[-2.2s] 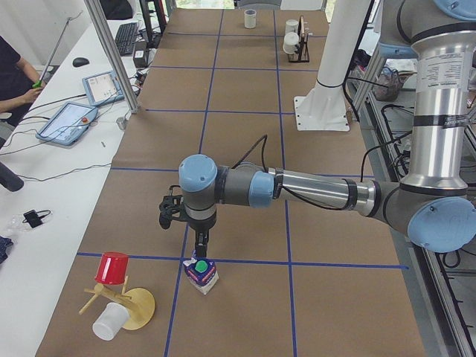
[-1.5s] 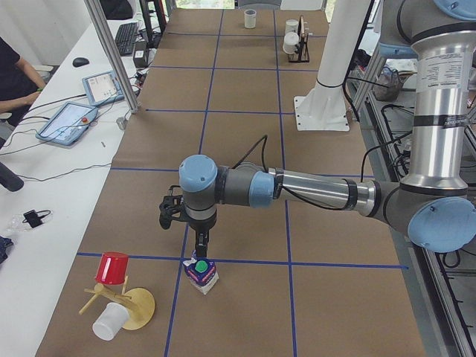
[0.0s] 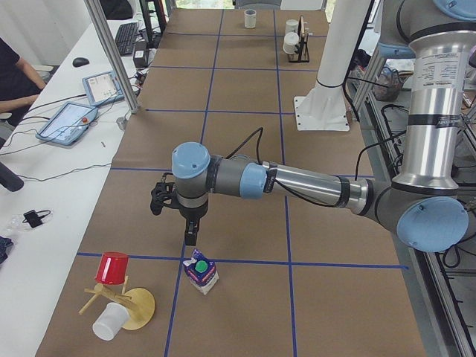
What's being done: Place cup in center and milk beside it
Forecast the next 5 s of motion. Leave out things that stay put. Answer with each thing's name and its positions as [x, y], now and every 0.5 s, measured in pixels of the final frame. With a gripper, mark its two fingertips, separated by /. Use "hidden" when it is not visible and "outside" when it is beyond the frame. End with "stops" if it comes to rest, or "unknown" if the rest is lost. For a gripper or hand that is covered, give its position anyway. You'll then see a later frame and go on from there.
white cup: [250, 19] [250, 19] [250, 19] [250, 19] [250, 19] [250, 19] [250, 19] [247, 18] [244, 18] [236, 15] [214, 9]
left gripper: [190, 245]/[192, 239] [192, 254]/[194, 247] [193, 257]/[195, 250] [193, 251]/[195, 244] [193, 245]/[195, 238] [193, 241]/[195, 234] stops

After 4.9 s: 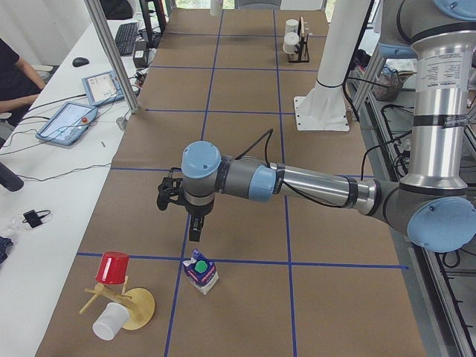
white cup: [216, 7] [204, 29] [206, 52] [209, 76] [210, 87] [209, 94] [209, 100] stops
left gripper: [194, 241]/[196, 235] [195, 243]/[196, 236] [196, 247]/[197, 240] [197, 251]/[198, 244] [196, 253]/[198, 246] [195, 253]/[198, 247] [191, 256]/[196, 250] [181, 267]/[190, 260] [177, 271]/[188, 264] [175, 273]/[187, 266] [175, 276]/[188, 268]
right gripper: outside [202, 25]/[202, 22] [205, 46]/[205, 42] [209, 69]/[209, 65] [207, 74]/[207, 71] [203, 72]/[203, 69] [199, 65]/[199, 62] [199, 42]/[200, 39] [202, 32]/[203, 29] [206, 25]/[206, 22] [208, 21]/[208, 18]

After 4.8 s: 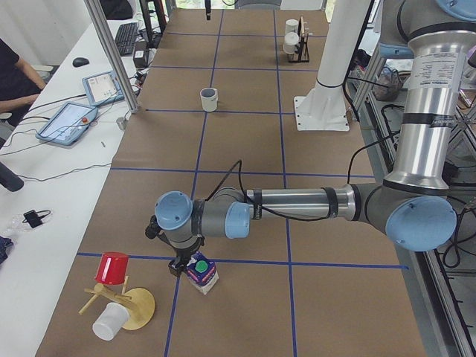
blue and white milk carton with green cap: [201, 273] [201, 273] [201, 273] [201, 272] [200, 272] [200, 268] [192, 224] [185, 179] [193, 142] [208, 116] [209, 109]
left gripper: [174, 274]/[187, 268] [177, 277]/[189, 269] [179, 282]/[191, 273] [179, 282]/[191, 273] [179, 278]/[190, 269] [178, 271]/[189, 263] [174, 222]/[184, 215] [171, 173]/[178, 167] [183, 135]/[188, 130] [202, 109]/[205, 105] [204, 99]/[206, 95]

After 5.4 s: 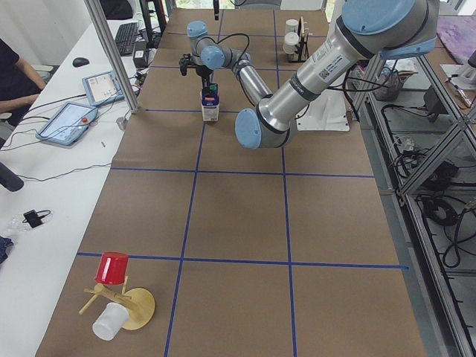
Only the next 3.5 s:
left gripper: [206, 91]/[207, 88] [204, 91]/[205, 88] [196, 132]/[198, 127] [187, 177]/[189, 172] [185, 217]/[187, 211] [185, 252]/[187, 246] [186, 256]/[188, 249] [187, 259]/[189, 252]
right gripper: [216, 21]/[216, 18] [216, 21]/[216, 18] [216, 18]/[216, 15] [216, 15]/[216, 12] [220, 12]/[220, 10] [227, 10]/[227, 7] stops

